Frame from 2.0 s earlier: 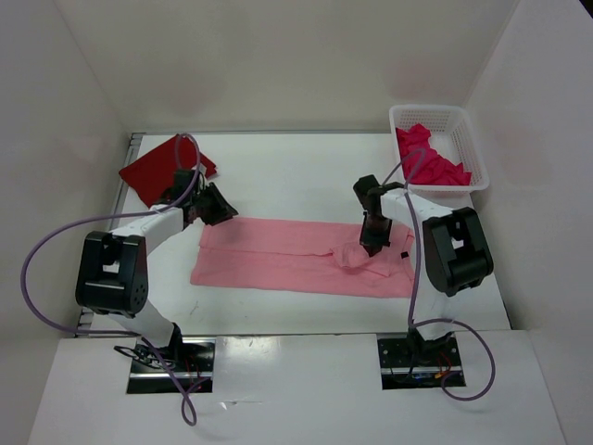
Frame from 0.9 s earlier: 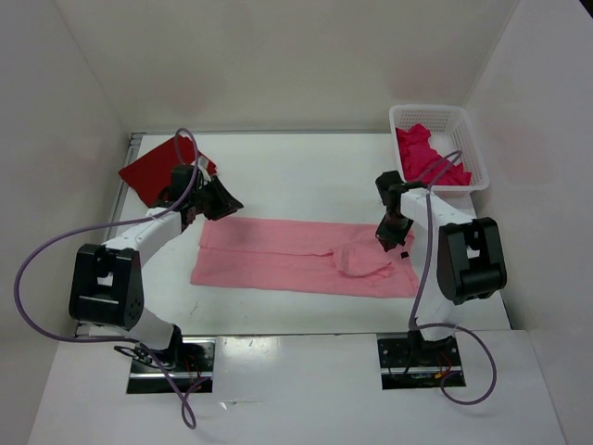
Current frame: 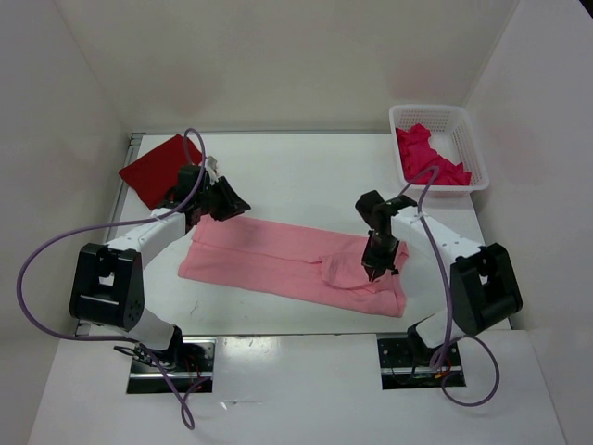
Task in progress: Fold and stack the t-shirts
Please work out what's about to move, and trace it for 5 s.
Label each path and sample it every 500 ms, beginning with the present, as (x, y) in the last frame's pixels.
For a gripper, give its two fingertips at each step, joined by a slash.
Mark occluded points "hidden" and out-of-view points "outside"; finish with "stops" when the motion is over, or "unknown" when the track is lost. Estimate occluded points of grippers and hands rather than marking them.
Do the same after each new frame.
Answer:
light pink t-shirt: (296, 265) (296, 265) (296, 266) (296, 267) (291, 257) (280, 241) (276, 236) stops
robot's left gripper: (245, 210)/(249, 207) (248, 211)/(253, 208) (252, 217)/(257, 215) (253, 214)/(258, 211) (257, 224)/(262, 221) (225, 223)/(229, 218) (218, 209)/(224, 204) (219, 224)/(225, 219) stops
robot's right gripper: (372, 280)/(372, 280) (363, 274)/(363, 274) (361, 282)/(361, 282) (357, 285)/(357, 285) (368, 253)/(368, 253) (340, 195)/(342, 196) (306, 214)/(320, 215) (310, 235)/(326, 233) (319, 214)/(319, 214) (304, 243)/(316, 240) (352, 231)/(355, 232)

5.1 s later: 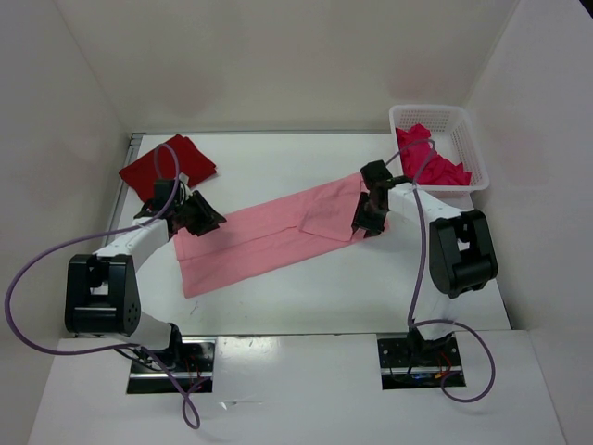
light pink t-shirt: (276, 235) (276, 235) (276, 235) (276, 235) (276, 235) (277, 235) (276, 231) (273, 221) (271, 216) (271, 215) (287, 225)
robot's left gripper: (219, 225)/(225, 220) (220, 226)/(225, 221) (221, 232)/(226, 227) (221, 235)/(227, 230) (221, 237)/(227, 232) (220, 228)/(226, 222) (222, 235)/(228, 229) (225, 225)/(226, 225) (219, 223)/(219, 223) (217, 215)/(224, 211) (237, 199)/(250, 196)
robot's right gripper: (354, 232)/(363, 236) (346, 239)/(351, 241) (346, 236)/(352, 239) (354, 233)/(354, 233) (367, 231)/(374, 233) (358, 204)/(358, 204) (342, 188)/(342, 188) (309, 154)/(312, 155) (277, 201)/(277, 201) (274, 248)/(288, 254) (299, 252)/(299, 252)

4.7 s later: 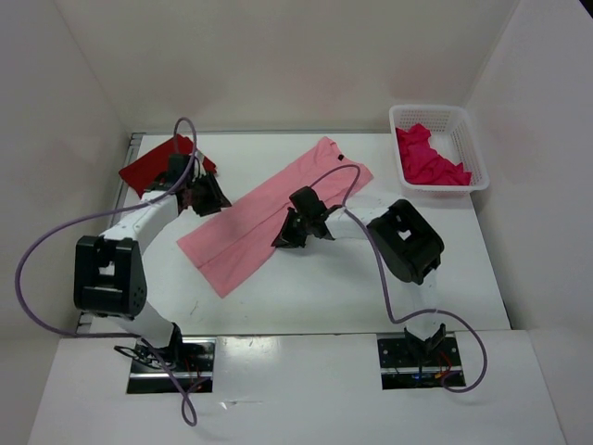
light pink t-shirt: (271, 215) (297, 231) (300, 232) (296, 228) (280, 222) (280, 222) (280, 222) (280, 222) (280, 222) (282, 214) (285, 203)
robot's left gripper: (221, 209)/(230, 205) (253, 194)/(268, 192) (288, 183)/(295, 183) (280, 177)/(280, 177) (243, 198)/(251, 194) (231, 260)/(235, 257) (223, 308)/(235, 296) (229, 296)/(235, 290) (236, 297)/(236, 297) (242, 276)/(242, 276) (243, 225)/(243, 225)
robot's right gripper: (274, 245)/(274, 245) (328, 260)/(328, 260) (326, 260)/(336, 262) (327, 259)/(336, 262) (324, 260)/(332, 263) (315, 274)/(321, 277) (312, 295)/(322, 299) (310, 302)/(318, 306) (314, 303)/(314, 304) (325, 296)/(325, 296) (323, 219)/(323, 219)

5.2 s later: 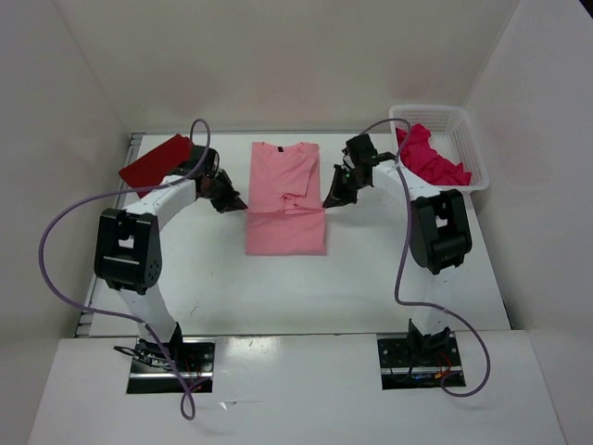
light pink t-shirt: (285, 199) (284, 197) (284, 197) (284, 197) (284, 197) (284, 197) (284, 200) (284, 205) (284, 209) (282, 211) (281, 213)
robot's left gripper: (245, 208)/(245, 208) (244, 196)/(245, 195) (250, 210)/(253, 208) (249, 245)/(254, 241) (240, 250)/(247, 244) (248, 244)/(248, 244) (242, 254)/(242, 254) (244, 248)/(244, 248) (248, 185)/(248, 185) (245, 172)/(250, 166) (255, 233)/(262, 226)
robot's right gripper: (325, 207)/(325, 207) (320, 198)/(323, 199) (317, 202)/(317, 202) (317, 249)/(317, 249) (317, 237)/(328, 241) (321, 247)/(321, 247) (327, 264)/(327, 264) (326, 249)/(326, 249) (322, 178)/(322, 178) (322, 174)/(325, 176) (302, 221)/(302, 221)

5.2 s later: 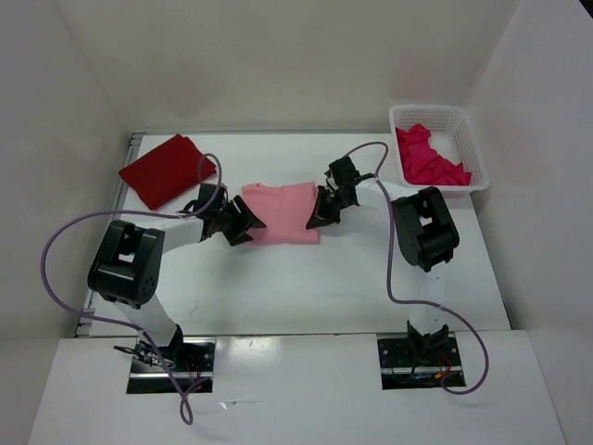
light pink t-shirt: (280, 214) (279, 215) (278, 202) (258, 169) (171, 166) (166, 170) stops
magenta t-shirt: (427, 161) (427, 161) (427, 161) (427, 161) (427, 161) (427, 161) (426, 159) (429, 138) (429, 115) (344, 191) (292, 248)
robot's left gripper: (252, 237)/(264, 226) (230, 220)/(246, 208) (262, 206)/(264, 204) (251, 138)/(251, 138) (149, 192)/(158, 168) (198, 204)/(209, 192) (236, 240)/(248, 232) (238, 239)/(251, 231) (242, 208)/(256, 199) (208, 204)/(220, 190) (206, 231)/(221, 217)
robot's right gripper: (307, 227)/(307, 227) (306, 208)/(315, 212) (317, 208)/(326, 212) (333, 207)/(342, 212) (333, 212)/(340, 216) (370, 169)/(370, 169) (416, 148)/(432, 158) (423, 160)/(423, 160) (421, 54)/(421, 54) (344, 82)/(344, 82) (345, 212)/(349, 215)

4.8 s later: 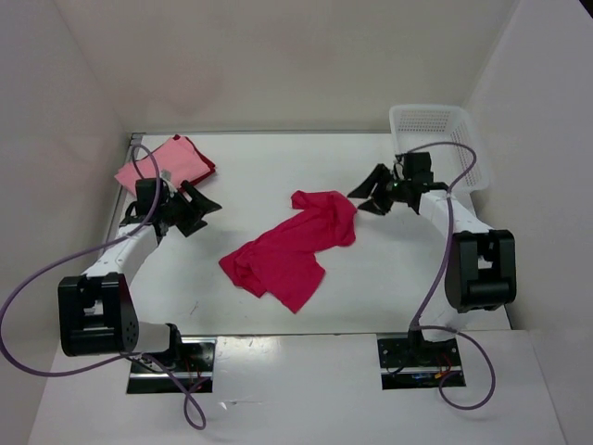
magenta t-shirt: (292, 248) (292, 248) (294, 248) (294, 244) (244, 205) (174, 152) (283, 222) stops
robot's left gripper: (207, 221)/(220, 207) (207, 253)/(222, 239) (229, 270)/(239, 261) (233, 253)/(233, 253) (207, 167)/(207, 167) (189, 56)/(189, 56) (329, 185)/(347, 174) (219, 209)/(229, 198) (193, 247)/(208, 230) (197, 236)/(209, 223) (207, 223)/(207, 223)
robot's right gripper: (347, 194)/(356, 204) (291, 267)/(297, 266) (274, 301)/(292, 292) (286, 291)/(286, 291) (246, 201)/(246, 201) (303, 164)/(303, 164) (327, 223)/(328, 224) (334, 239)/(334, 239) (327, 224)/(339, 226) (318, 215)/(334, 217) (319, 219)/(334, 221)

